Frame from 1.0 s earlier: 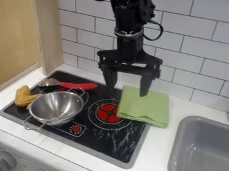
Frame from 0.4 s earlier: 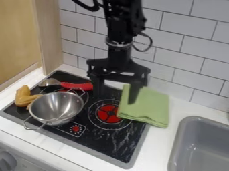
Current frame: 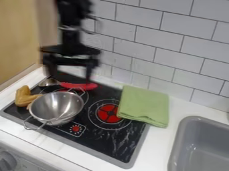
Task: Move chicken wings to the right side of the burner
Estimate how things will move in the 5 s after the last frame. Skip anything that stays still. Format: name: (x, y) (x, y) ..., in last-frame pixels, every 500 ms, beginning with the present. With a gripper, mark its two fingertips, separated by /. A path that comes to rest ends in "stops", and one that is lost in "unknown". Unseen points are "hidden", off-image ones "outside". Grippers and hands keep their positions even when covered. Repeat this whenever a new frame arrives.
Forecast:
tan toy chicken wing: (27, 98) (27, 98) (27, 98) (27, 98) (27, 98) (27, 98) (25, 99) (15, 101) (11, 89) (12, 74) (61, 75)
black robot gripper: (52, 79)/(88, 83) (14, 78)/(47, 77) (8, 86)/(40, 85) (7, 92)/(38, 90) (7, 97)/(37, 95) (10, 96)/(37, 95) (13, 96)/(33, 95) (3, 97)/(24, 96) (0, 86)/(20, 86) (0, 72)/(20, 71) (46, 72)/(67, 70)

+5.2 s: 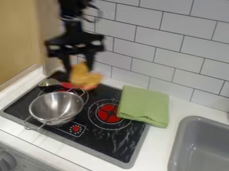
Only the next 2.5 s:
tan toy chicken wing: (84, 77) (113, 109) (122, 137) (121, 143) (121, 144) (120, 146)
black robot gripper: (69, 73)/(90, 71) (98, 100)/(120, 100) (108, 126)/(130, 127) (104, 126)/(130, 128) (101, 116)/(131, 118) (98, 105)/(133, 108)

